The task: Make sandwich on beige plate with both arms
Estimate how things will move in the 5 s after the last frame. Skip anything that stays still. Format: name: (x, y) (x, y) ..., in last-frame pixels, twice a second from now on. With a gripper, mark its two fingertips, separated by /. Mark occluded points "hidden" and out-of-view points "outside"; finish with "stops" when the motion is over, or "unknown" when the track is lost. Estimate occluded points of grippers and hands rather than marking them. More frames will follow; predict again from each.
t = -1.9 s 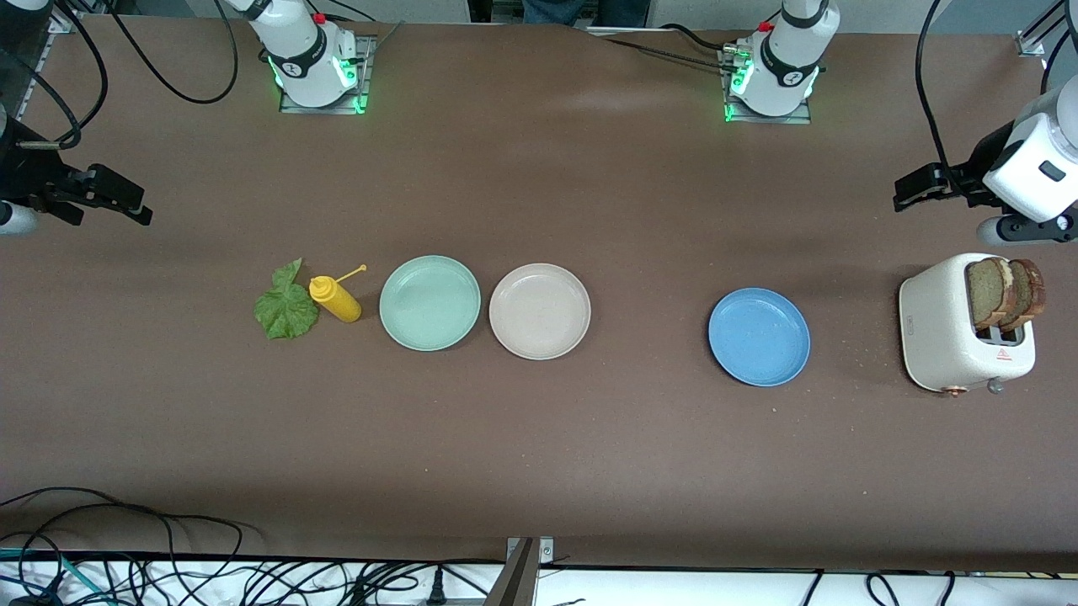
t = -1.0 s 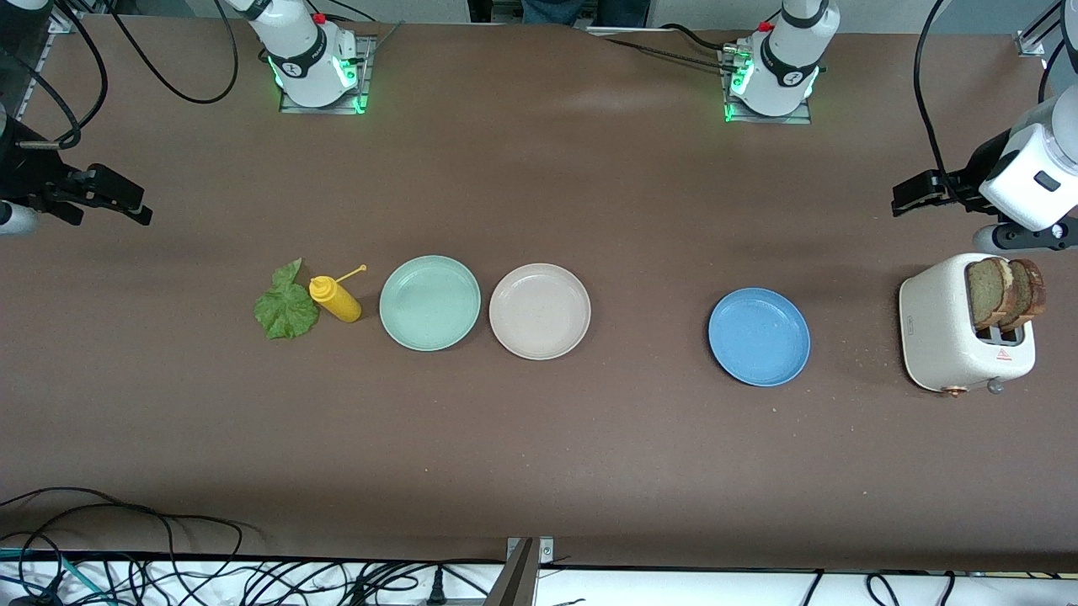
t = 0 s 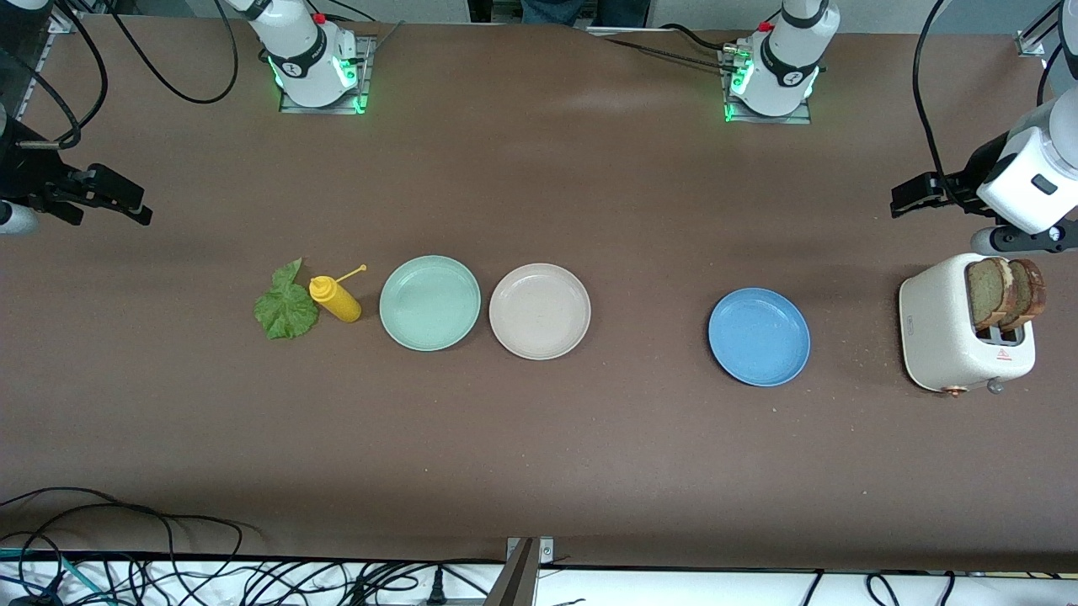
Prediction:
robot's left gripper: (895, 210)/(962, 206) (895, 210)/(961, 206) (895, 210)/(962, 206) (897, 210)/(963, 206) (898, 211)/(965, 207) (899, 211)/(966, 207) (901, 214)/(967, 209) (903, 214)/(970, 209) (906, 216)/(973, 210) (913, 216)/(979, 211) (928, 223)/(994, 219)

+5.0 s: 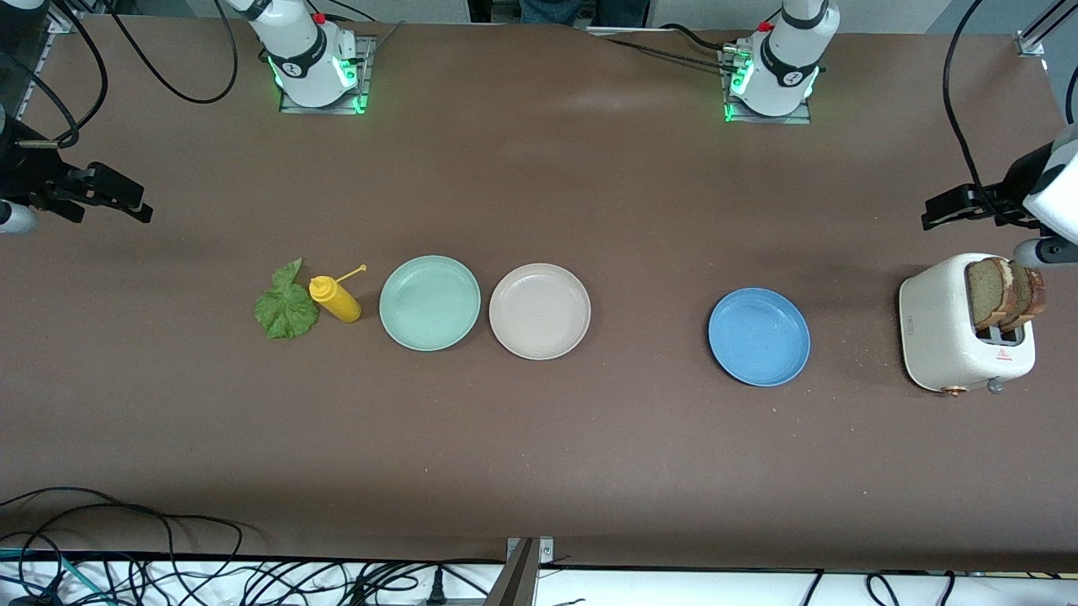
bread slice: (987, 295) (987, 295) (987, 295) (987, 295) (987, 295) (987, 295) (987, 295) (987, 295) (987, 295) (987, 293) (1013, 287)
robot's left gripper: (926, 222)/(992, 218) (948, 237)/(1015, 235) (964, 257)/(1029, 255) (977, 274)/(1041, 275) (973, 296)/(1035, 300) (981, 299)/(1041, 304) (972, 298)/(1030, 304) (968, 289)/(1024, 295) (970, 284)/(1000, 288) (986, 283)/(994, 285) (1029, 279)/(1037, 281)

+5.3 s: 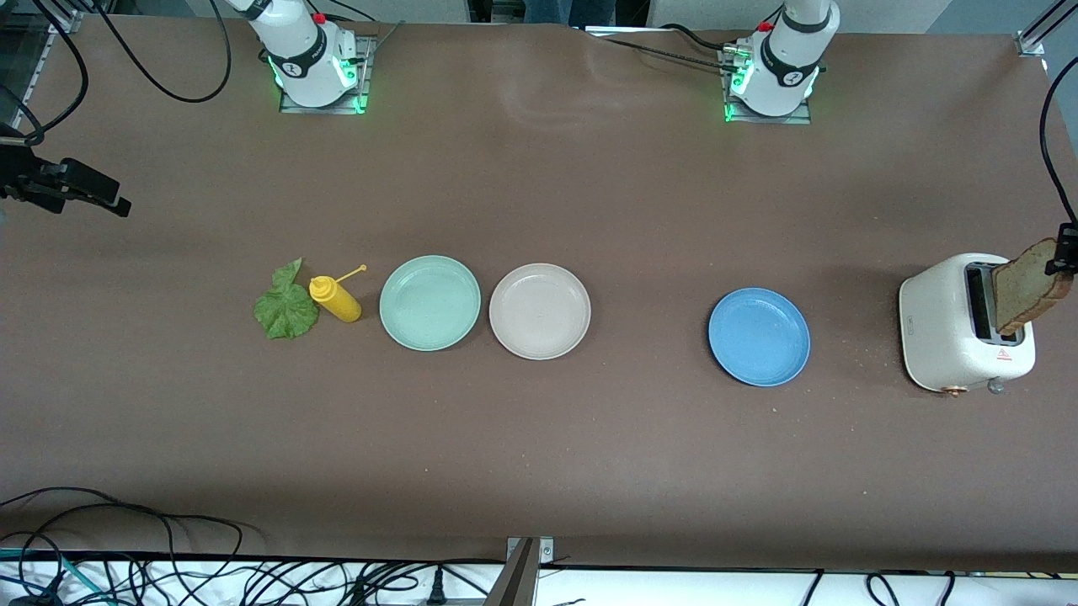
bread slice: (1029, 283) (914, 276) (750, 278) (638, 288) (578, 292) (540, 300) (527, 305) (527, 304) (523, 303) (526, 304) (534, 307)
robot's left gripper: (1050, 270)/(1056, 272) (942, 262)/(947, 264) (771, 266)/(774, 268) (654, 279)/(658, 281) (587, 283)/(591, 285) (549, 290)/(552, 291) (535, 294)/(539, 295) (533, 294)/(537, 294) (528, 292)/(531, 293) (529, 296)/(535, 297) (526, 301)/(559, 305)

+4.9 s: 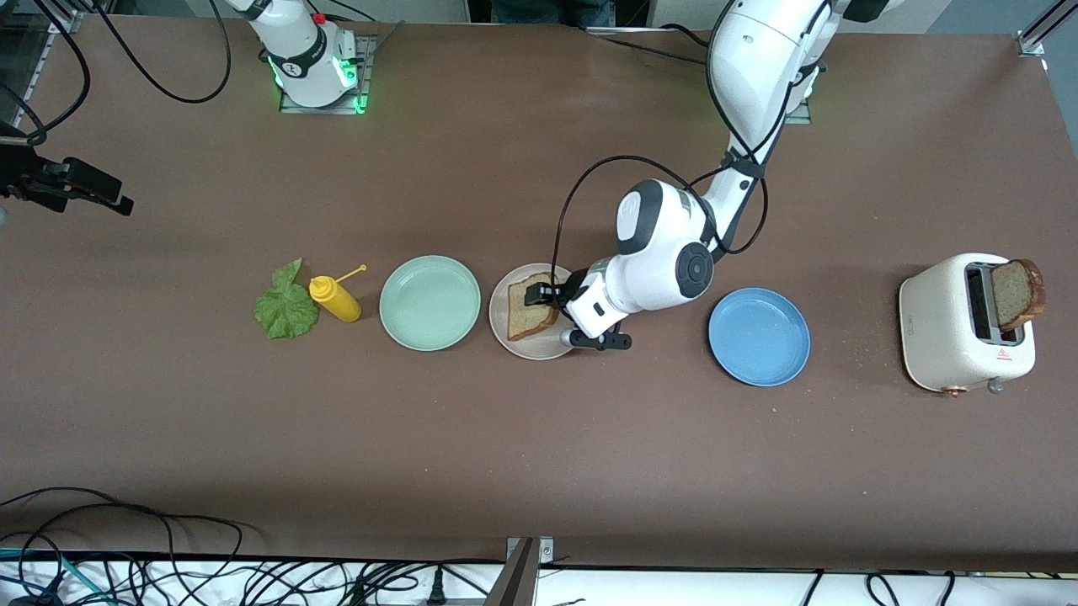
robot's left gripper: (526, 299)/(551, 302) (538, 309)/(578, 315) (556, 320)/(597, 326) (625, 345)/(669, 351) (703, 346)/(752, 350) (770, 326)/(825, 328) (784, 314)/(840, 315) (807, 308)/(864, 306) (845, 294)/(907, 293) (886, 254)/(949, 253) (912, 224)/(976, 225)
robot's right gripper: (66, 206)/(127, 209) (66, 206)/(127, 209) (66, 206)/(127, 209) (68, 206)/(129, 209) (88, 230)/(147, 233) (136, 274)/(190, 276) (191, 317)/(240, 320) (234, 305)/(278, 306) (249, 297)/(291, 299) (257, 297)/(299, 298) (264, 301)/(298, 302)

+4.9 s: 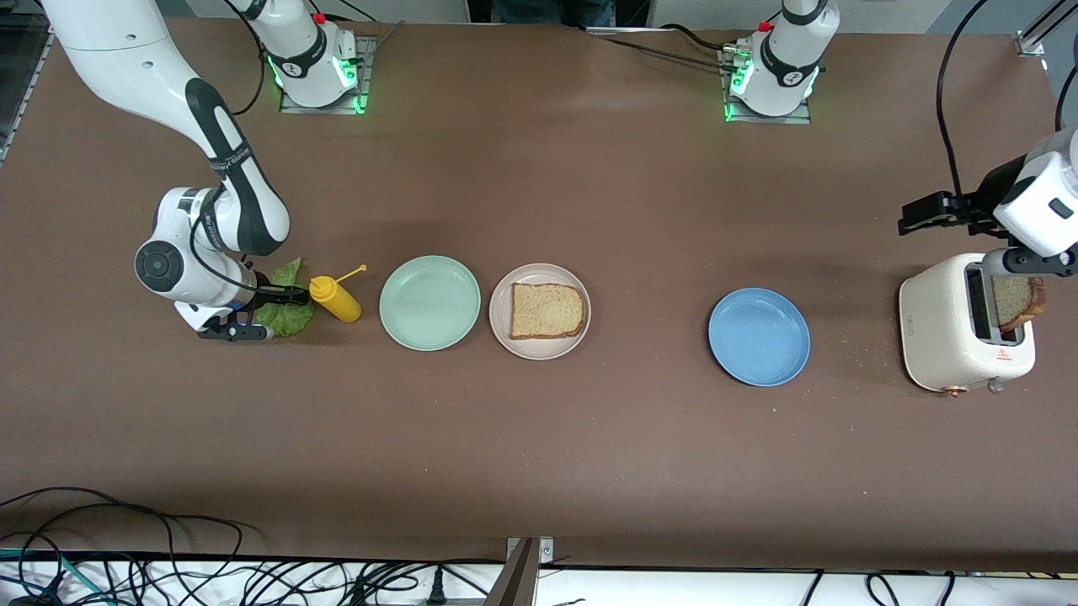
green lettuce leaf: (285, 303) (285, 303) (275, 306) (257, 309) (256, 303) (347, 295) (453, 306) (504, 324) (534, 317) (542, 315) (518, 316)
robot's left gripper: (903, 227)/(967, 228) (926, 211)/(991, 212) (937, 187)/(1003, 189) (937, 186)/(1003, 188) (936, 187)/(1002, 189) (935, 189)/(1000, 190) (928, 194)/(993, 196) (928, 194)/(993, 196) (935, 194)/(1001, 196) stops
robot's right gripper: (261, 300)/(299, 301) (279, 306)/(288, 306) (277, 312)/(279, 312) (264, 312)/(266, 312) (247, 309)/(250, 309) (342, 296)/(345, 297) (451, 311)/(453, 312) (504, 325)/(505, 328) (536, 317)/(538, 321) (531, 308)/(544, 335) (498, 302)/(522, 340)

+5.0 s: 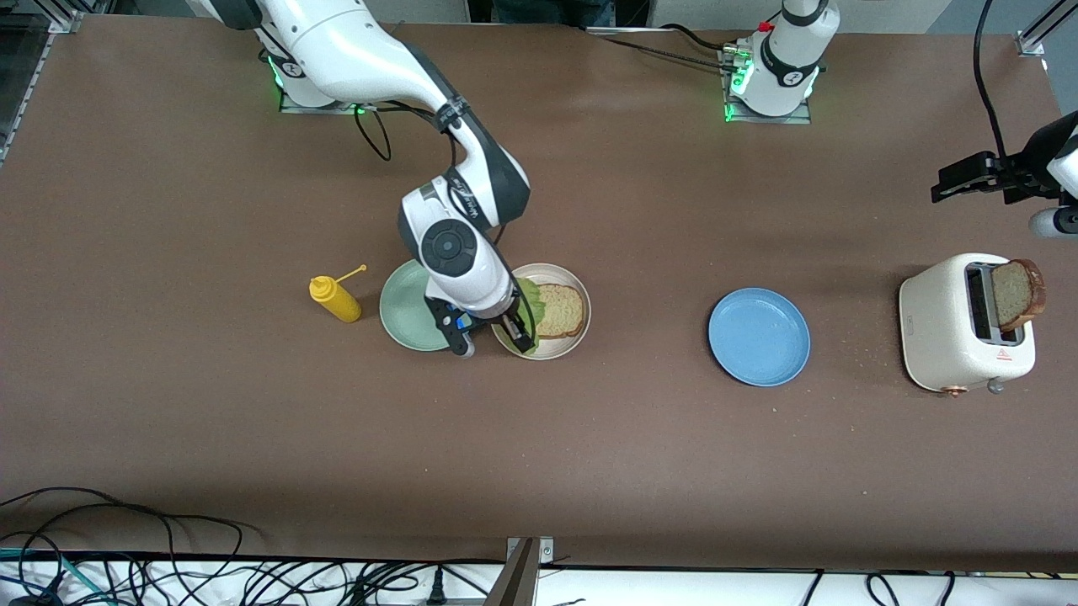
green lettuce leaf: (519, 315) (506, 331) (500, 338) stops
robot's left gripper: (935, 195)/(1002, 196) (935, 195)/(1002, 196) (938, 196)/(1006, 197) (953, 199)/(1025, 199) (958, 204)/(1031, 203) stops
robot's right gripper: (501, 302)/(524, 340) (453, 298)/(486, 333) (381, 302)/(427, 325) (290, 298)/(346, 302) (215, 281)/(266, 268) (210, 289)/(238, 259) (258, 318)/(268, 278) (294, 328)/(295, 283) (309, 321)/(303, 275) (328, 320)/(321, 274) (340, 315)/(333, 275)

